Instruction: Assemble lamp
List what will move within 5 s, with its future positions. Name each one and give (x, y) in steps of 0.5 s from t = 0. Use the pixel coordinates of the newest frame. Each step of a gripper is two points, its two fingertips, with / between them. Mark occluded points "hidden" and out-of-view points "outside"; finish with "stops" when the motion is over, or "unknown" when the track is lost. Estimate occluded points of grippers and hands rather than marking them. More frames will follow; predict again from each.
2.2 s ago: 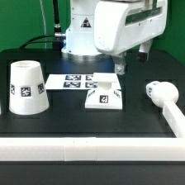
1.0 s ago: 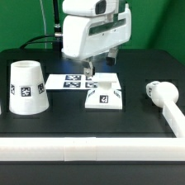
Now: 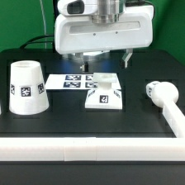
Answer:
white square lamp base: (104, 93) (104, 93) (104, 93) (105, 93) (106, 93) (111, 96) (125, 108) (144, 120) (156, 126) stops
gripper: (88, 71)/(120, 68) (90, 73)/(122, 72) (89, 80)/(120, 79) (92, 81)/(117, 80) (93, 81)/(116, 80) (99, 85)/(123, 83) (116, 98)/(142, 95) (131, 108)/(160, 105) (142, 114)/(173, 111) (138, 114)/(177, 110) (139, 92)/(177, 90)

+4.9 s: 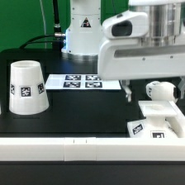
white lamp bulb: (163, 94) (163, 94) (163, 94) (163, 94) (163, 94) (163, 94) hidden hidden (152, 61) (155, 66) (154, 61)
gripper: (136, 99)/(174, 96) (151, 79)/outside (152, 79)/outside (150, 80)/(182, 78) (148, 82)/(179, 83) (149, 95)/(179, 94) (148, 101)/(177, 99) (150, 100)/(174, 99) (139, 73)/(165, 70) (143, 75)/(171, 72) (136, 68)/(167, 64)

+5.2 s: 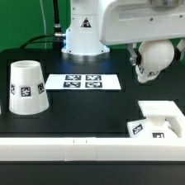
white lamp bulb: (154, 59) (156, 63) (161, 54) (165, 55) (168, 61) (165, 68) (162, 75) (161, 78) stops
gripper: (138, 61)/(170, 57) (142, 62)/(175, 59) (148, 49)/(182, 45) (153, 52)/outside (152, 56)/outside (148, 65)/(181, 62) (147, 72)/(180, 69) (148, 74)/(181, 71) (145, 73)/(183, 70) (145, 56)/outside (142, 61)/(182, 58)

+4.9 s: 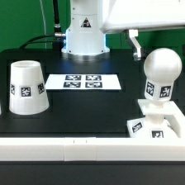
gripper: (144, 58)/(183, 54) (141, 69)/(179, 64) (142, 71)/(180, 65) (144, 71)/(176, 66) (144, 70)/(178, 67) (143, 68)/(178, 70) (147, 68)/(174, 72) (150, 67)/(174, 73) (145, 68)/(183, 71) (142, 71)/(183, 69) (140, 72)/(183, 67)

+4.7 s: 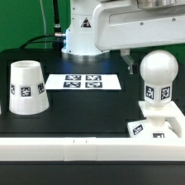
gripper: (139, 72)/(182, 69) (141, 73)/(181, 66) (145, 75)/(175, 66) (155, 76)/(164, 65) (164, 77)/(157, 66) (167, 78)/(151, 67) (163, 77)/(151, 68) (157, 77)/(157, 68) (150, 76)/(166, 70) (147, 75)/(172, 71) (143, 74)/(175, 72)

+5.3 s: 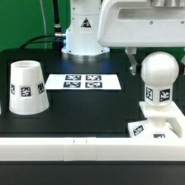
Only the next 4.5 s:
gripper: (140, 73)/(175, 73) (141, 71)/(176, 75) (145, 70)/(173, 77) (154, 69)/(174, 78) (147, 70)/(183, 76) (144, 73)/outside (140, 74)/(182, 70) (144, 77)/(177, 69) (147, 79)/(169, 68) (158, 80)/(160, 68)

